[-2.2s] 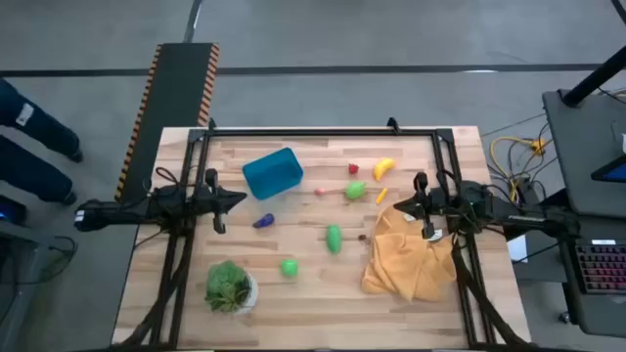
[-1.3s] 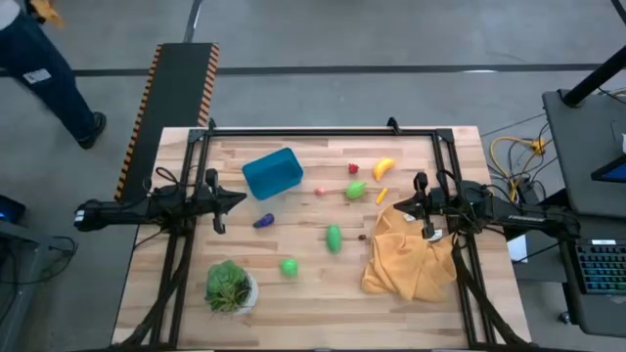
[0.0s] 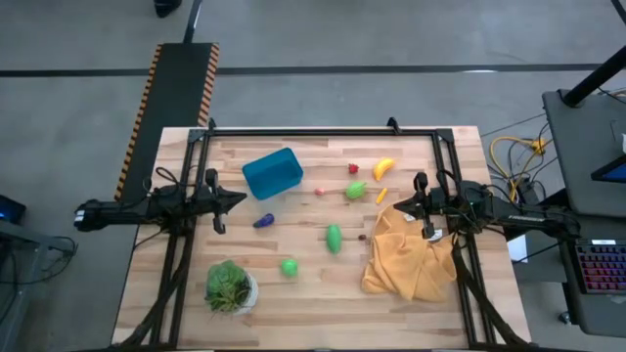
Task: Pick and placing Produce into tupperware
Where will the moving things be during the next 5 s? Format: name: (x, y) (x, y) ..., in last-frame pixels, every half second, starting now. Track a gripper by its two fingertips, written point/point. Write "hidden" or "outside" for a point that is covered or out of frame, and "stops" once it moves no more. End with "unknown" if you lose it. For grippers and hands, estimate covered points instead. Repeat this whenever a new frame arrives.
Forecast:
robot's left gripper: (246, 195)/(246, 195) (246, 195)/(246, 195) (246, 195)/(246, 195) (246, 195)/(246, 195) (246, 195)/(246, 195) (246, 195)/(246, 195) (237, 180)/(238, 183) (220, 156)/(227, 171) (225, 151)/(233, 165) (232, 153)/(240, 166) (233, 153)/(241, 167)
robot's right gripper: (393, 206)/(393, 206) (393, 206)/(393, 206) (393, 206)/(393, 206) (393, 206)/(393, 206) (394, 205)/(394, 205) (394, 205)/(394, 205) (404, 189)/(404, 184) (423, 174)/(427, 157) (395, 174)/(399, 157) (381, 168)/(388, 156) (371, 170)/(380, 160)

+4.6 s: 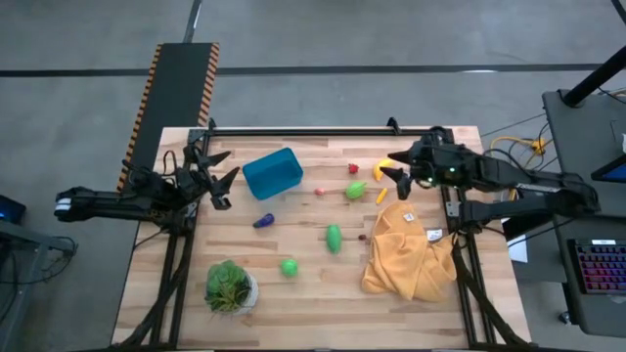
robot's right gripper: (380, 167)/(387, 156) (370, 171)/(378, 160) (371, 175)/(377, 162) (371, 176)/(377, 163) (379, 174)/(390, 167) (377, 186)/(388, 180) (376, 193)/(388, 188) (377, 194)/(389, 190) (377, 194)/(389, 190) (376, 195)/(388, 192) (378, 197)/(385, 195)

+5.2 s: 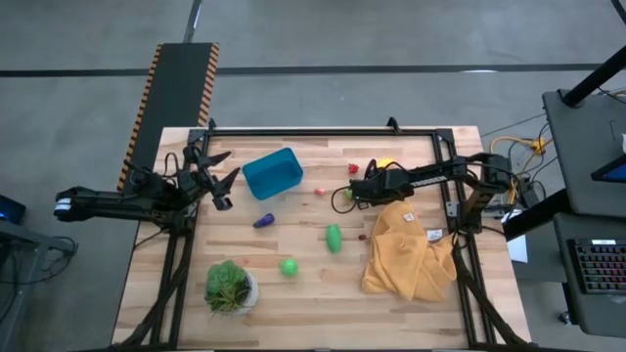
small yellow toy corn: hidden hidden hidden hidden hidden (361, 162) (355, 174) (351, 184) (348, 177) (326, 169) (293, 159)
robot's right gripper: (378, 199)/(384, 197) (380, 200)/(383, 199) (381, 199)/(382, 199) (381, 195)/(382, 194) (374, 189)/(375, 188) (362, 173)/(363, 173) (350, 171)/(350, 170) (347, 186)/(347, 185) (346, 182)/(346, 181) (324, 171)/(324, 170) (289, 162)/(289, 161)

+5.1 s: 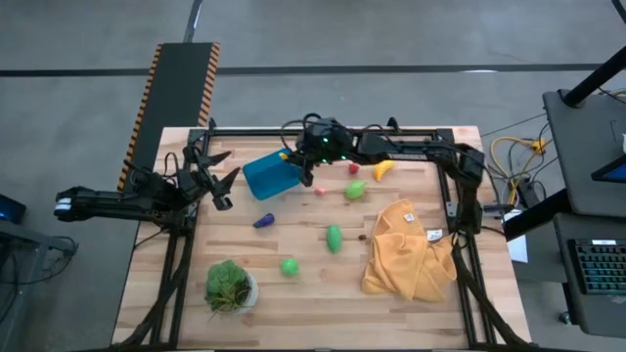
small yellow toy corn: (287, 157) (279, 149) (280, 146) (286, 152) (285, 155) (285, 159) (284, 164) (283, 167) (285, 169) stops
robot's right gripper: (285, 159)/(285, 158) (277, 150)/(278, 149) (281, 148)/(281, 147) (285, 153)/(285, 152) (285, 157)/(285, 156) (286, 161)/(286, 160) (285, 164)/(285, 164) (284, 168)/(285, 167) (286, 171)/(286, 171) stops

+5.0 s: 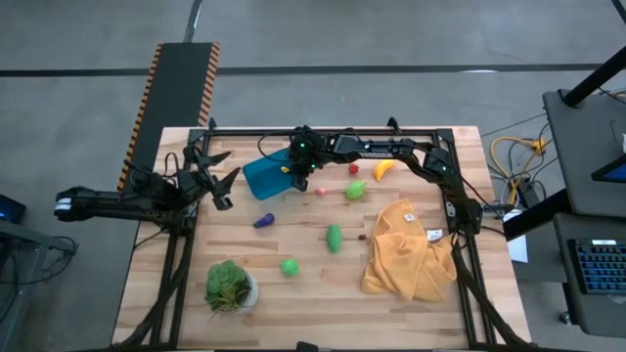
robot's right gripper: (288, 172)/(288, 171) (288, 172)/(288, 171) (288, 172)/(288, 171) (288, 173)/(289, 169) (274, 175)/(275, 171) (269, 174)/(268, 170) (295, 176)/(292, 171) (319, 177)/(316, 172) (323, 172)/(322, 153) (323, 171)/(325, 150) (342, 178)/(343, 158)

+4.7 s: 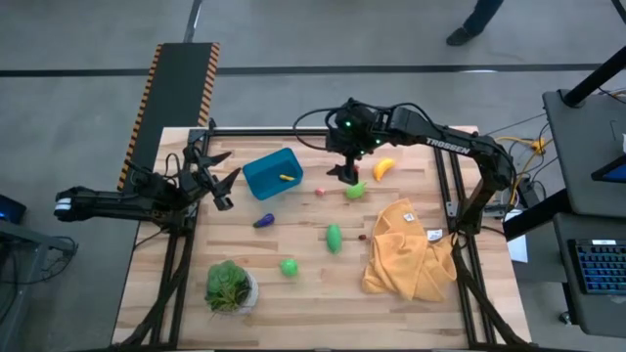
robot's right gripper: (329, 174)/(329, 153) (346, 180)/(346, 161) (366, 179)/(366, 159) (380, 184)/(383, 164) (377, 186)/(385, 168) (382, 174)/(388, 155) (379, 176)/(387, 158) (369, 213)/(367, 198) (369, 222)/(367, 207) (368, 236)/(370, 218) (367, 238)/(371, 220)

